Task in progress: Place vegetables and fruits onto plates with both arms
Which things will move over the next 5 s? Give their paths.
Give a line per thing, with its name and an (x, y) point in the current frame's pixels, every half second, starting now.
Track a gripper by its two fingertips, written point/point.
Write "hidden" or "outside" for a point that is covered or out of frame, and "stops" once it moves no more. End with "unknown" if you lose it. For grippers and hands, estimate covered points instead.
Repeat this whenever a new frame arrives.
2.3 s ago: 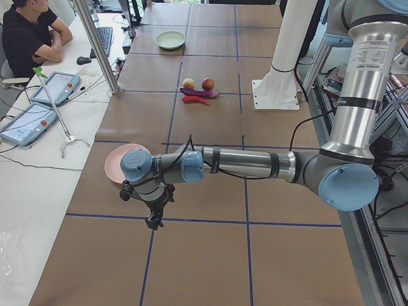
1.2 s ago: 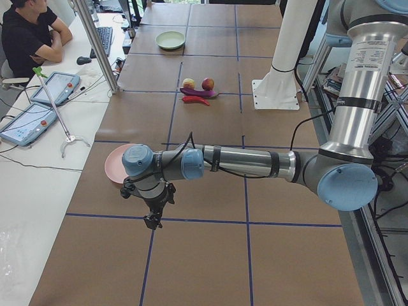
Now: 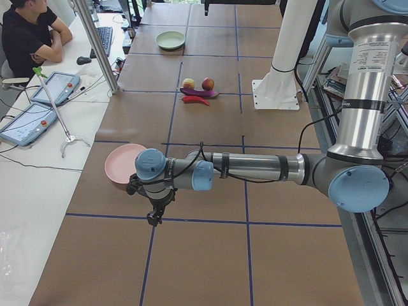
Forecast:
red apple: (208, 84) (208, 84) (208, 84) (208, 84) (208, 84) (207, 82) (206, 79) (202, 67) (193, 50) (183, 34) (177, 32)
robot's left gripper: (160, 222)/(172, 201) (159, 219)/(171, 199) (158, 218)/(171, 198) (158, 217)/(171, 197) (159, 215)/(171, 195) (159, 215)/(171, 196) (158, 213)/(170, 193) (158, 201)/(168, 182) (165, 170)/(173, 153) (176, 130)/(182, 117) (188, 108)/(192, 96)
robot's right gripper: (207, 18)/(207, 14) (200, 40)/(203, 37) (201, 66)/(206, 62) (200, 80)/(206, 74) (204, 86)/(210, 78) (204, 88)/(209, 80) (204, 87)/(209, 80) (198, 70)/(204, 64) (191, 52)/(194, 46) (183, 39)/(182, 31) (175, 36)/(173, 29)

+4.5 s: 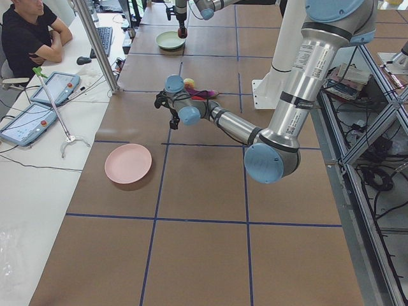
red apple: (182, 33) (176, 32) (170, 31) (168, 33) stops
purple eggplant: (199, 93) (199, 93) (199, 93) (199, 93) (196, 92) (181, 89) (165, 93) (136, 130) (120, 154) (119, 162) (117, 169)
robot's left gripper: (176, 129)/(183, 116) (189, 108)/(192, 95) (198, 98)/(201, 87) (206, 97)/(208, 87) (205, 98)/(207, 89) (200, 91)/(201, 88) (173, 94)/(173, 91) (142, 130)/(143, 127) (126, 166)/(127, 163) (120, 170)/(124, 163) (119, 168)/(123, 156)
robot's right gripper: (183, 38)/(182, 31) (174, 36)/(172, 29) (172, 36)/(170, 29) (171, 36)/(169, 28) (171, 37)/(169, 29) (170, 39)/(168, 32) (172, 49)/(175, 44) (181, 61)/(185, 56) (183, 68)/(190, 64) (180, 77)/(187, 72) (185, 85)/(191, 79)

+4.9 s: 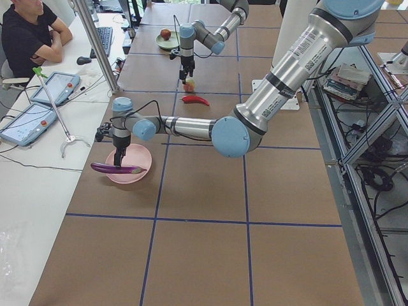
yellow-pink peach: (189, 85) (184, 77) (180, 69) (175, 60) (171, 48) (168, 36) (173, 36) (178, 36) stops
red chili pepper: (195, 100) (195, 100) (195, 100) (195, 100) (195, 100) (195, 100) (192, 100) (190, 100) (167, 112) (135, 128) (130, 139)
robot's left gripper: (119, 169)/(123, 157) (118, 163)/(122, 150) (133, 139)/(136, 126) (161, 111)/(164, 99) (179, 98)/(183, 87) (189, 99)/(194, 89) (193, 102)/(197, 94) (192, 102)/(193, 100) (168, 102)/(168, 100) (135, 131)/(136, 128) (122, 160)/(123, 156)
robot's right gripper: (184, 85)/(191, 78) (187, 89)/(193, 82) (185, 85)/(189, 79) (173, 63)/(177, 58) (168, 46)/(170, 40) (170, 40)/(171, 34) (170, 39)/(171, 31) (171, 38)/(172, 30) (176, 33)/(178, 27) (181, 30)/(183, 25) (183, 29)/(185, 24)

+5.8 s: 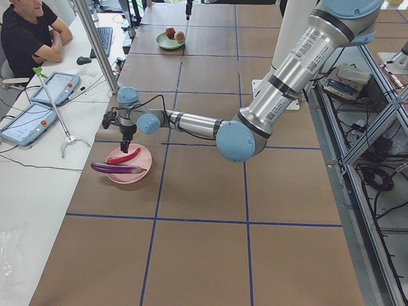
robot's left gripper: (126, 153)/(131, 140) (138, 144)/(144, 131) (149, 157)/(156, 142) (160, 171)/(166, 153) (159, 180)/(166, 162) (165, 192)/(173, 171) (171, 192)/(179, 172) (172, 195)/(180, 174) (175, 207)/(183, 186) (180, 213)/(187, 191) (180, 210)/(187, 189)
robot's right gripper: (189, 22)/(190, 17) (192, 11)/(194, 6) (202, 3)/outside (206, 3)/outside (208, 4)/outside (210, 6)/(211, 1) (211, 7)/(212, 2) (214, 9)/(215, 4) stops

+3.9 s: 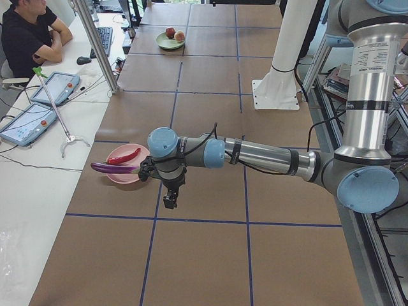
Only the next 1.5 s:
robot's left gripper: (175, 205)/(182, 185) (180, 213)/(187, 191) (180, 211)/(187, 189) (179, 209)/(186, 188)

